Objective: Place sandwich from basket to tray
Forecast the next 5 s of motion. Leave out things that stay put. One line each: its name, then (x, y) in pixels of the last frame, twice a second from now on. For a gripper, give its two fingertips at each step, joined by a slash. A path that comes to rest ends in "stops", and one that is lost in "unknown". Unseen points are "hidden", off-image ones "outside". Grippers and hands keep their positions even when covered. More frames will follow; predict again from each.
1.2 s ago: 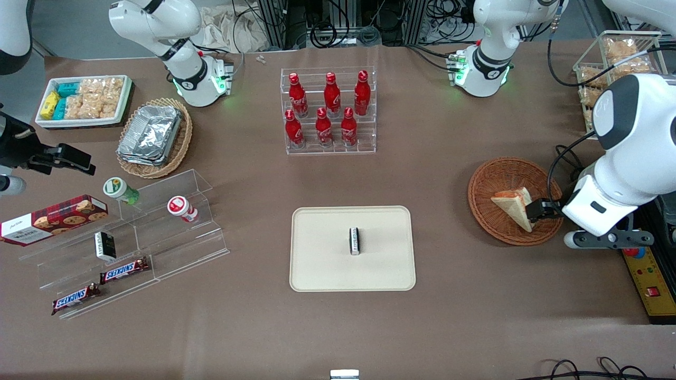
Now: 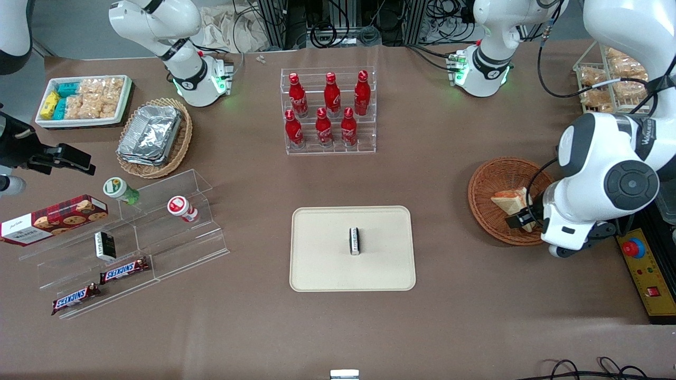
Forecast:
triangular sandwich: (514, 207) (514, 207) (514, 207) (514, 207) (514, 207) (515, 206) (521, 203) (533, 204) (482, 212) hidden hidden
gripper: (514, 220)/(545, 204) (520, 213)/(542, 193) (530, 207)/(548, 185) (524, 208)/(541, 185) (518, 207)/(534, 185) (514, 206)/(529, 185) (517, 201)/(523, 193) (538, 197)/(541, 193) (483, 193)/(489, 192) (402, 219)/(407, 218) (395, 235)/(399, 235)

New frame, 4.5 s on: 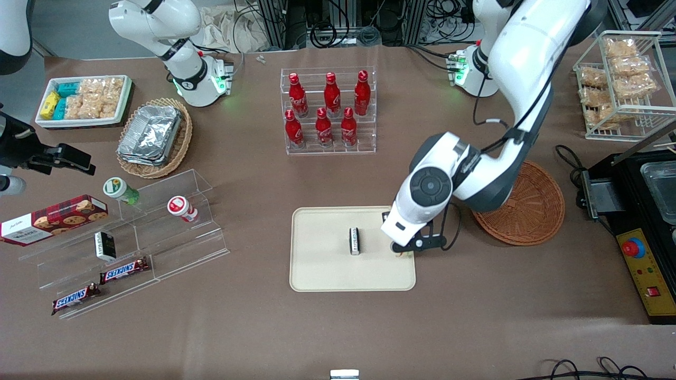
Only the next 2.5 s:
gripper: (402, 222)/(407, 221) (393, 236)/(398, 235) (391, 244)/(399, 243) (385, 247)/(413, 243) (418, 221)/(454, 215) (486, 183)/(526, 179)

